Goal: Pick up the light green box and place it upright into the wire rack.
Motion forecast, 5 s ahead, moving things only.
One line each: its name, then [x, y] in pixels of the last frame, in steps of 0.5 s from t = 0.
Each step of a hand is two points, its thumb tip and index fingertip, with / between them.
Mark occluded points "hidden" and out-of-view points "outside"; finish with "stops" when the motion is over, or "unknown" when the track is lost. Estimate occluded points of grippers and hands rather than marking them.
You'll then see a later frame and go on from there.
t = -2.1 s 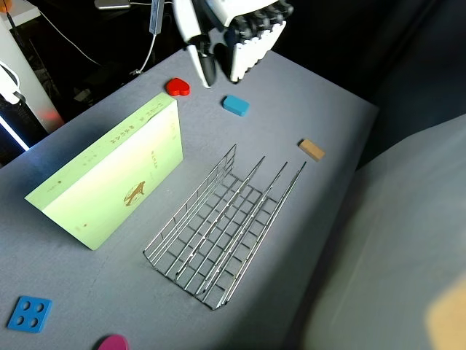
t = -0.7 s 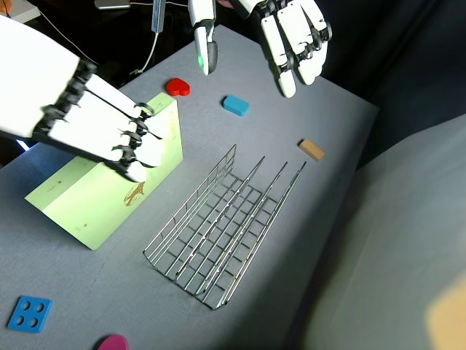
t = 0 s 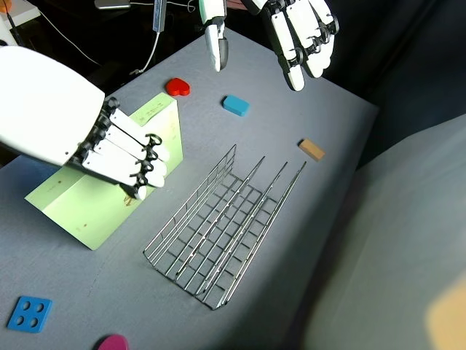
light green box: [113, 169] [113, 169] [109, 168] [97, 162] [104, 160] [111, 159] [130, 157] [155, 158] [179, 164] [193, 176] [203, 177]
left robot hand: [87, 142]/[167, 155] [92, 146]/[165, 159] [97, 145]/[154, 157] [102, 141]/[131, 145] [108, 129]/[144, 133] [114, 118]/[158, 121] [137, 113]/[181, 118] [166, 117]/[208, 124] [190, 126]/[229, 134] [201, 145]/[237, 152] [208, 152]/[241, 161]
right robot hand: [219, 70]/[299, 90] [216, 71]/[295, 91] [214, 71]/[292, 92] [215, 70]/[293, 91] [219, 68]/[296, 88] [223, 66]/[299, 84] [225, 65]/[301, 83] stops

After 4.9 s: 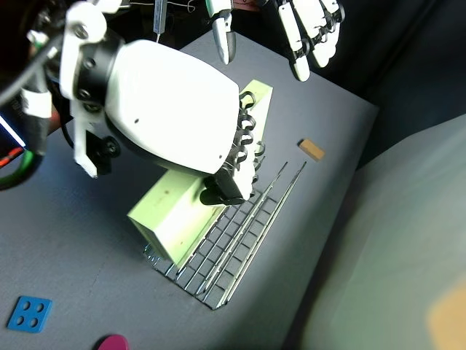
light green box: [203, 175] [202, 186] [201, 197] [200, 200] stops
left robot hand: [208, 149]/[242, 157] [205, 164]/[237, 174] [203, 176]/[234, 186] [202, 179]/[232, 189] [199, 180]/[235, 190] [188, 174]/[267, 182] [148, 160]/[258, 159] [98, 160]/[205, 158] [55, 172]/[145, 176] [12, 184]/[85, 194] [1, 180]/[32, 170]
right robot hand: [227, 63]/[304, 80] [216, 63]/[295, 82] [205, 58]/[288, 80] [193, 58]/[278, 81] [189, 56]/[277, 79] [188, 55]/[277, 78] [187, 55]/[276, 78] [186, 54]/[267, 79] [184, 51]/[253, 79] [182, 48]/[239, 79] [180, 48]/[230, 78]

